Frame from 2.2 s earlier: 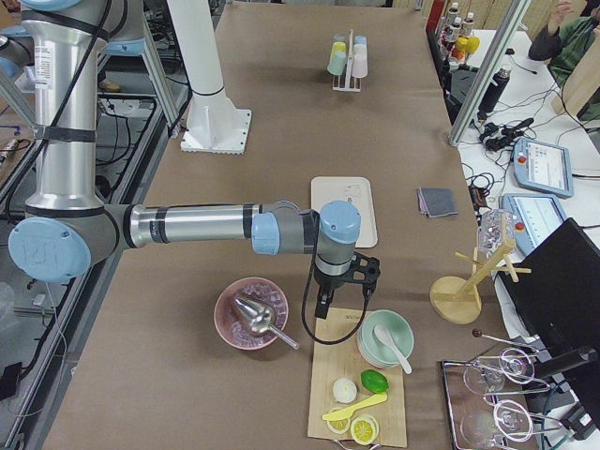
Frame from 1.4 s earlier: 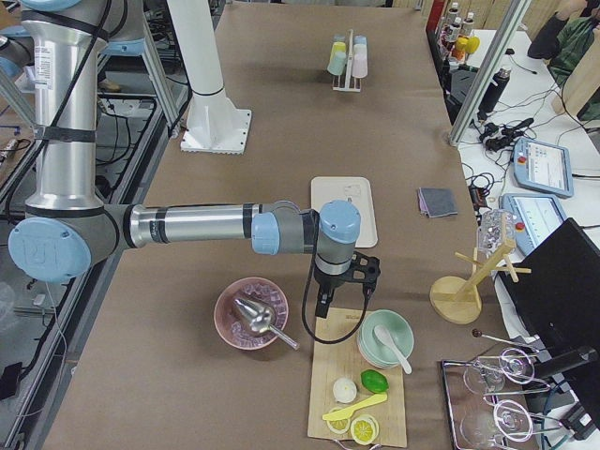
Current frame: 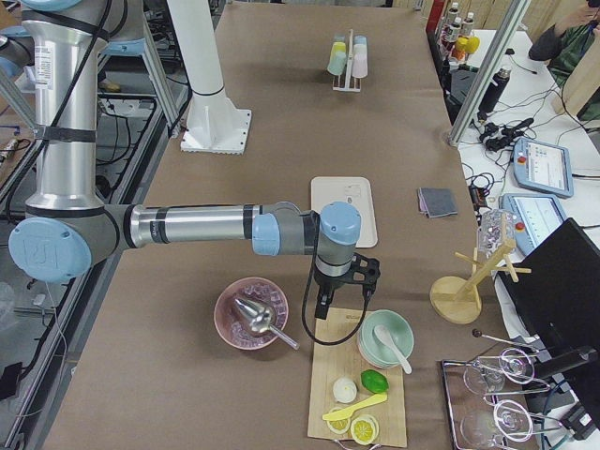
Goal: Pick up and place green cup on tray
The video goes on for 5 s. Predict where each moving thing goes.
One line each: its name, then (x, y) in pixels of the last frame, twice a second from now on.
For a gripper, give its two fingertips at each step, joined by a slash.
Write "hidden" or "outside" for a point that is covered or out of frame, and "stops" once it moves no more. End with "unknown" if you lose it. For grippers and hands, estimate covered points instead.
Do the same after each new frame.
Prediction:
robot's left gripper: outside outside outside outside outside outside/(340, 11) (345, 8)/(336, 21) (343, 19)/(328, 31) (345, 26)/(327, 35) (342, 36)/(324, 41) (343, 46)/(325, 45)
robot's right gripper: (330, 284)/(322, 314) (337, 272)/(331, 301) (345, 244)/(340, 272) (348, 235)/(347, 260) (352, 232)/(352, 256) (347, 232)/(349, 254) (346, 235)/(347, 252) (345, 238)/(346, 251) stops

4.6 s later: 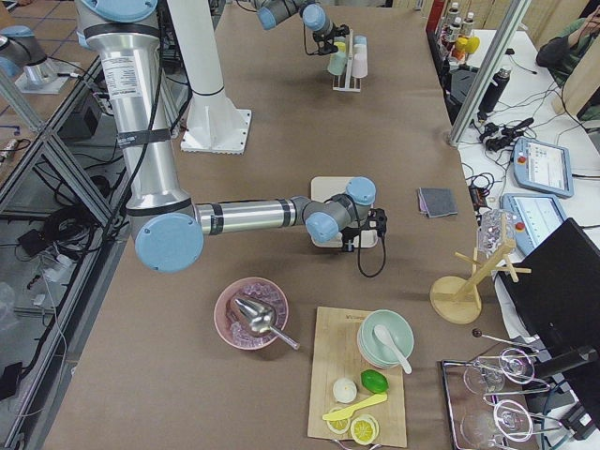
cream tray: (343, 211) (343, 211) (343, 211) (343, 212) (342, 213) (347, 203) (357, 183) (365, 163) (362, 146) (359, 134) (358, 132)
robot's left gripper: (342, 37)/(324, 42) (342, 49)/(325, 46) (341, 54)/(325, 49) (340, 62)/(325, 56) (344, 68)/(330, 62) (342, 67)/(327, 62) (342, 65)/(328, 61) (345, 65)/(330, 61) (346, 64)/(332, 60) (345, 63)/(334, 60) (345, 59)/(334, 56)
robot's right gripper: (345, 240)/(345, 251) (344, 243)/(344, 251) (343, 245)/(343, 251) (343, 246)/(343, 251) (343, 249)/(343, 251) (347, 242)/(347, 244) (355, 224)/(355, 226) (367, 193)/(367, 195) (367, 170)/(367, 172) (353, 161)/(352, 162) (352, 162)/(352, 163)

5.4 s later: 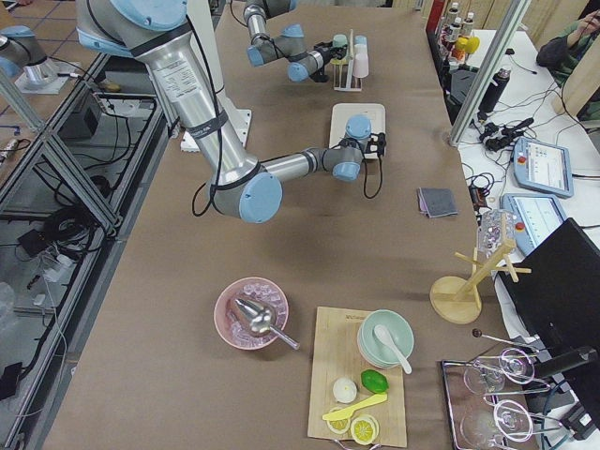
green cup: (339, 46) (338, 38) (342, 48) (347, 60) (351, 73) (354, 88) (357, 101) (358, 109) (360, 114) (363, 116) (365, 118)
robot's left gripper: (344, 49)/(332, 45) (341, 39)/(329, 38) (336, 38)/(325, 46) (342, 50)/(335, 65) (352, 71)/(348, 84) (357, 90)/(355, 100) (353, 104)/(352, 114) (354, 111)/(354, 120) (358, 112)/(358, 121) (363, 114)/(363, 124) (363, 117)/(364, 127)
robot's right gripper: (354, 159)/(354, 160) (351, 159)/(350, 161) (355, 149)/(353, 165) (368, 146)/(365, 169) (383, 167)/(381, 192) (378, 205)/(383, 229) (340, 235)/(348, 259) (312, 279)/(314, 311) (318, 280)/(320, 312) (319, 280)/(321, 312) (327, 279)/(330, 311)

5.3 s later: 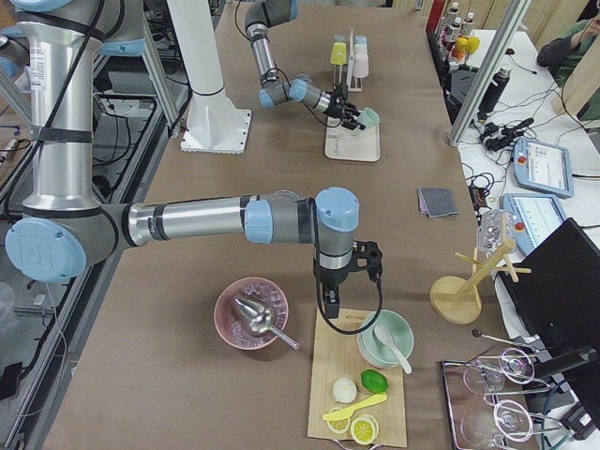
green cup: (367, 119) (365, 121) (363, 122) (360, 123) (355, 123) (350, 124) (347, 124) stops
robot's left gripper: (362, 119)/(363, 129) (361, 122)/(361, 131) (359, 122)/(359, 132) (356, 123)/(356, 133) (353, 123)/(353, 133) (349, 123)/(349, 133) (347, 121)/(347, 134) (344, 118)/(343, 131) (344, 109)/(343, 120) (354, 97)/(352, 107) (376, 72)/(369, 84)
robot's right gripper: (327, 283)/(330, 315) (327, 296)/(331, 329) stops

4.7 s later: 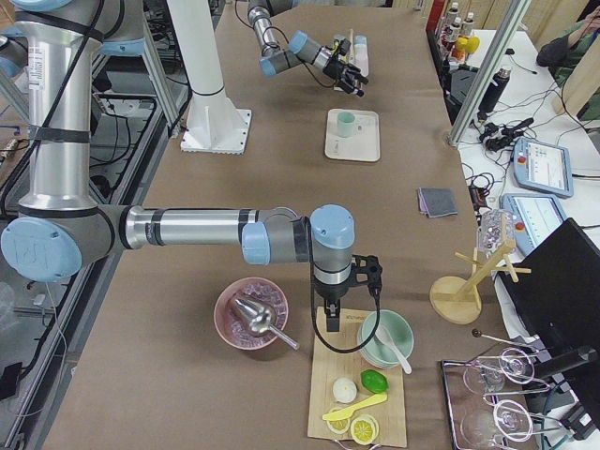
robot's left gripper: (365, 85)/(361, 96) (385, 60)/(379, 73) (384, 26)/(382, 37) (358, 3)/(360, 12) outside/(338, 5) outside/(331, 0) outside stops

